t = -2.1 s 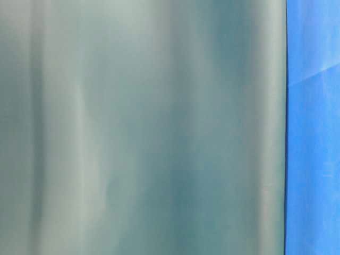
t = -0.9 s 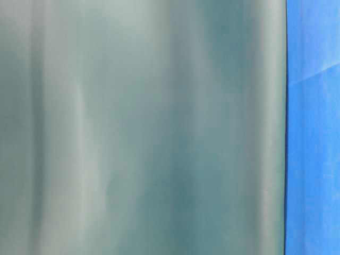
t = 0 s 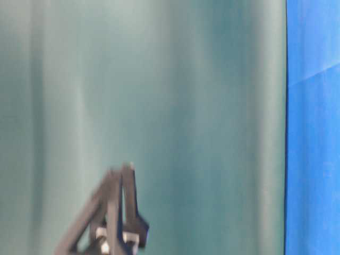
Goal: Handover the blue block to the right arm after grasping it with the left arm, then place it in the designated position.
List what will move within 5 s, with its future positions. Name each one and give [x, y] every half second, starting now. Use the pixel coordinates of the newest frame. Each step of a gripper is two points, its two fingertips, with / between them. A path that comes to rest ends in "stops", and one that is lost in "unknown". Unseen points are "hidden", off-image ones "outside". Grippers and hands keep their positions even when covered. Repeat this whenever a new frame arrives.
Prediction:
left gripper: [115, 171]/[129, 165] [134, 118]/[145, 122] [216, 118]/[215, 121] [232, 125]/[230, 127] [248, 132]/[245, 134] [251, 134]/[248, 135] [270, 132]/[264, 135] [295, 130]/[283, 134] outside outside outside

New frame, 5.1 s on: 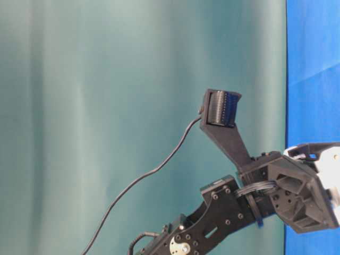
blue block: hidden hidden hidden [253, 147] [187, 148] [157, 151] [157, 151] [156, 151] [150, 151] [118, 174] [103, 196]
left gripper: outside outside outside [277, 150]/[265, 149] [208, 152]/[201, 150] [178, 155]/[173, 152] [178, 155]/[173, 152] [176, 154]/[172, 152] [170, 150]/[167, 149] [130, 167]/[134, 167] [111, 187]/[120, 188]

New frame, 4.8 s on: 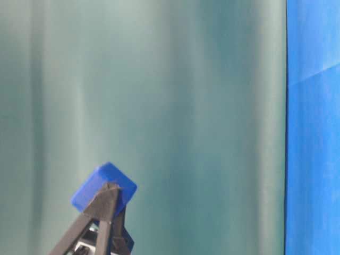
blue block: [104, 193] [101, 199] stops
right gripper: outside outside outside outside outside outside outside outside outside [73, 35]/[131, 22] [74, 74]/[132, 62]

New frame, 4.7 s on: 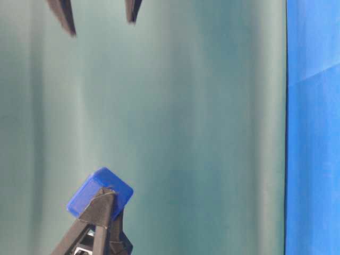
blue block: [99, 199] [100, 199] [100, 199] [98, 199] [98, 199] [100, 199] [101, 199] [107, 180] [110, 155] [104, 107] [103, 88]
left gripper: [108, 191]/[117, 192] [109, 191]/[118, 192] [109, 191]/[118, 192] [107, 191]/[116, 192] [107, 191]/[116, 192] [108, 191]/[118, 192] [108, 191]/[120, 191] [99, 194]/[116, 187] [92, 196]/[112, 184] stops
right gripper: [73, 35]/[131, 22] [74, 105]/[133, 94] [74, 175]/[134, 165] [65, 209]/[130, 200] [69, 214]/[130, 203] [71, 215]/[132, 202] [73, 217]/[133, 202] [80, 195]/[140, 178] [84, 169]/[144, 151] [79, 125]/[136, 105] [78, 106]/[131, 85]

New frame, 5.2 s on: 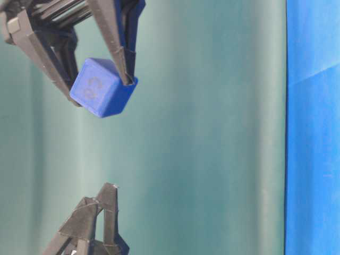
blue block: [103, 88] [115, 83] [107, 77] [108, 76] [109, 76] [110, 76] [112, 75] [119, 71] [170, 44] [170, 43] [186, 53]
left gripper: [90, 199]/[110, 185] [88, 201]/[109, 185] [87, 201]/[109, 185] [87, 201]/[109, 185] [86, 201]/[108, 185] [85, 201]/[107, 185] [85, 201]/[107, 185] [85, 201]/[107, 185] [81, 200]/[104, 184] stops
right gripper: [79, 105]/[129, 84] [97, 94]/[119, 82] [89, 81]/[104, 78] [90, 80]/[105, 77] [91, 80]/[106, 77] [92, 80]/[106, 77] [93, 79]/[108, 75] [100, 76]/[116, 72] [151, 59]/[171, 43] [152, 59]/[171, 43] [168, 68]/[190, 54]

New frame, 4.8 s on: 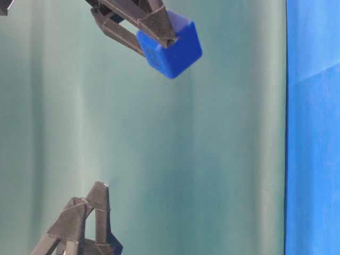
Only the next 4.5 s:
blue block: [169, 44] [212, 69] [275, 103] [334, 140] hidden hidden hidden hidden hidden hidden
right gripper: [151, 59]/[171, 44] [194, 83]/[220, 70] [257, 114]/[286, 105] [327, 148]/[339, 141] outside outside outside outside [238, 130]/[254, 126] [146, 79]/[151, 75]

